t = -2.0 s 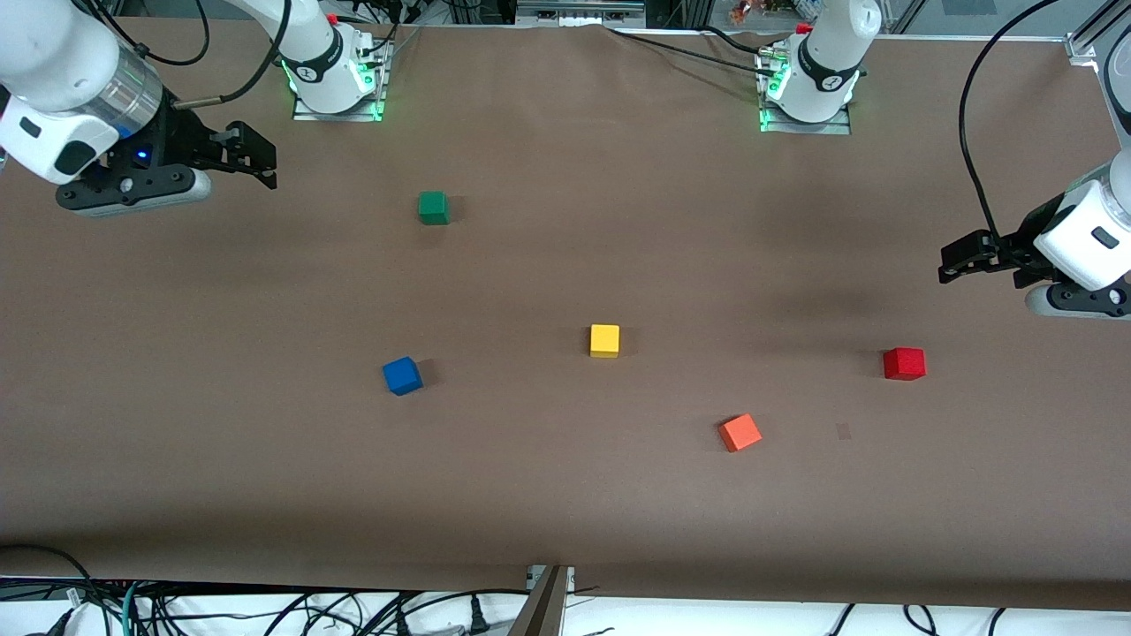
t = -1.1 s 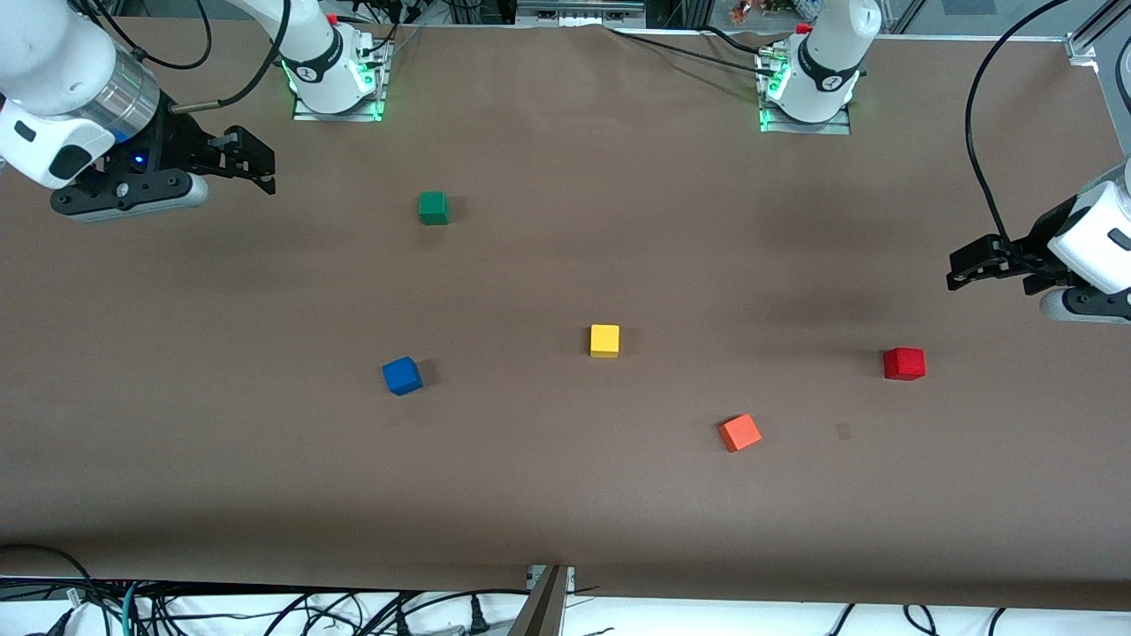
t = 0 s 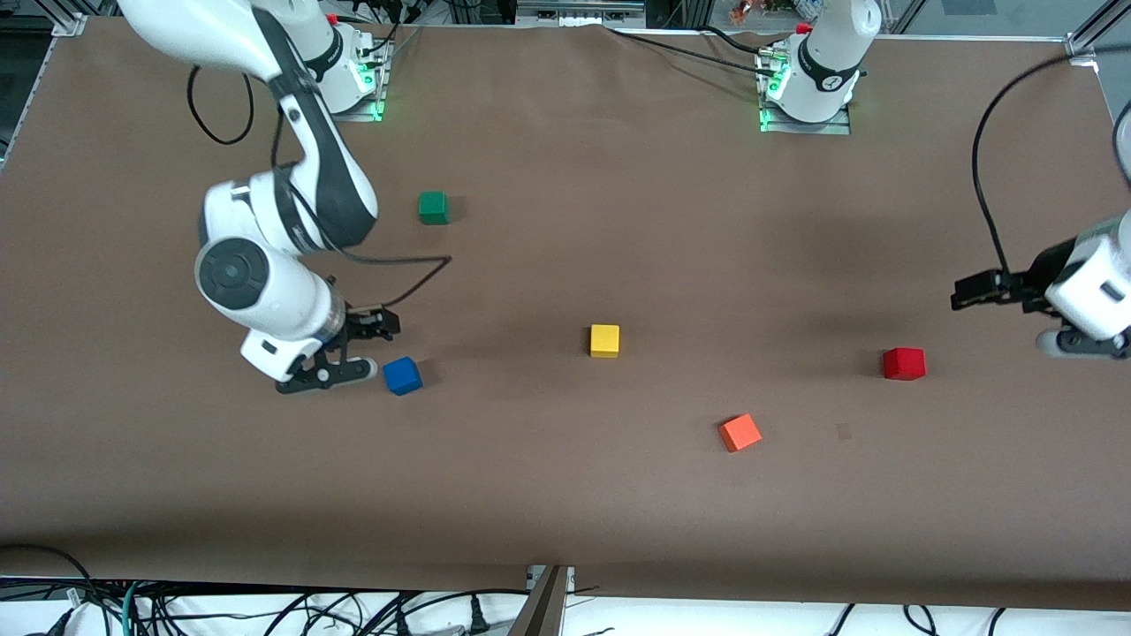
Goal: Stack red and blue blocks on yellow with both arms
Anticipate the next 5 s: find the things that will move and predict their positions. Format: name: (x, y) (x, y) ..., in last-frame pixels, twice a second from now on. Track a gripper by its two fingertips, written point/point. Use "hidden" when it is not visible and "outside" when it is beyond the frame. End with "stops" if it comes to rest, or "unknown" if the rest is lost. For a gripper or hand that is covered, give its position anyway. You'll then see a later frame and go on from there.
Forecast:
blue block: (403, 375) (403, 375) (403, 375) (399, 375) (353, 330) (333, 306) stops
red block: (905, 364) (905, 364) (905, 364) (904, 364) (901, 367) (815, 362) (689, 352) hidden hidden hidden hidden
robot's left gripper: (955, 303)/(1020, 305) (925, 365)/(980, 364) (903, 378)/(953, 382) (887, 370)/(934, 375) (890, 368)/(918, 371) (829, 377)/(858, 378) (664, 349)/(694, 351) (601, 329)/(629, 332) (591, 325)/(619, 328) (591, 332)/(619, 334) (589, 346)/(638, 349)
robot's right gripper: (332, 347)/(386, 337) (368, 372)/(416, 362) (378, 377)/(421, 369) (383, 379)/(410, 374) (335, 331)/(368, 324) (312, 301)/(347, 293) stops

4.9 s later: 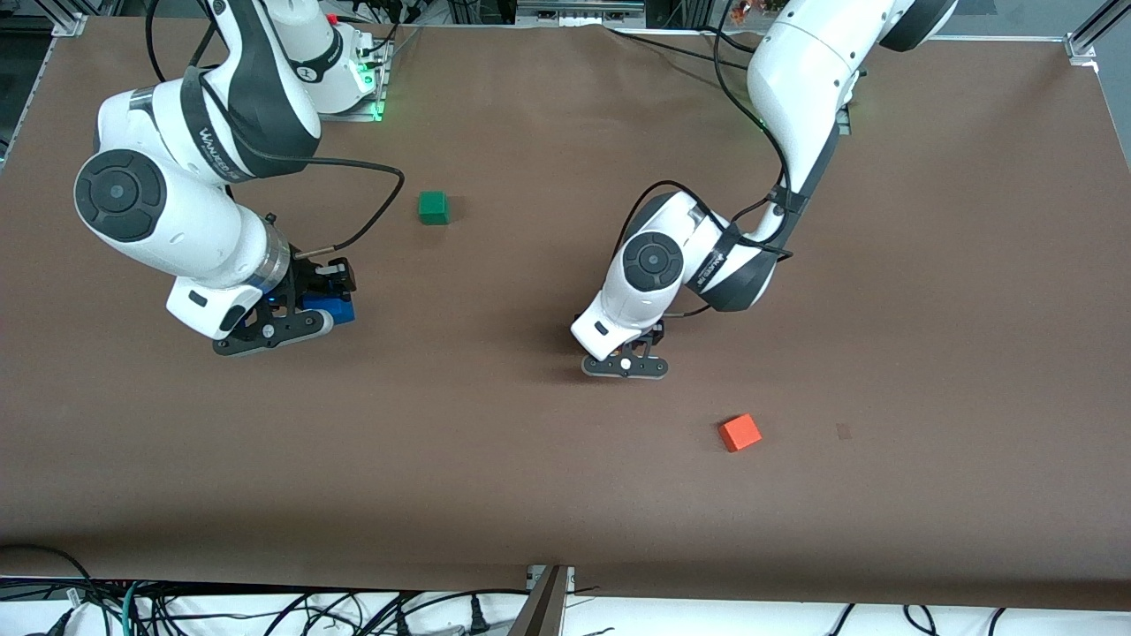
blue block: (330, 307) (347, 306) (435, 304) hidden hidden hidden (608, 323) stops
robot's left gripper: (588, 340)/(628, 343) (677, 377)/(734, 369) (868, 368)/(931, 356) (975, 305)/(1042, 299) (947, 272)/(1014, 267) (951, 282)/(1016, 276) stops
robot's right gripper: (309, 305)/(344, 297) (325, 303)/(360, 295) (415, 298)/(450, 296) (544, 305)/(576, 306) (589, 305)/(619, 308) (592, 314)/(621, 317) (593, 317)/(622, 320) (594, 320)/(623, 323) (588, 319)/(629, 323) (581, 317)/(633, 323) (486, 299)/(545, 307)

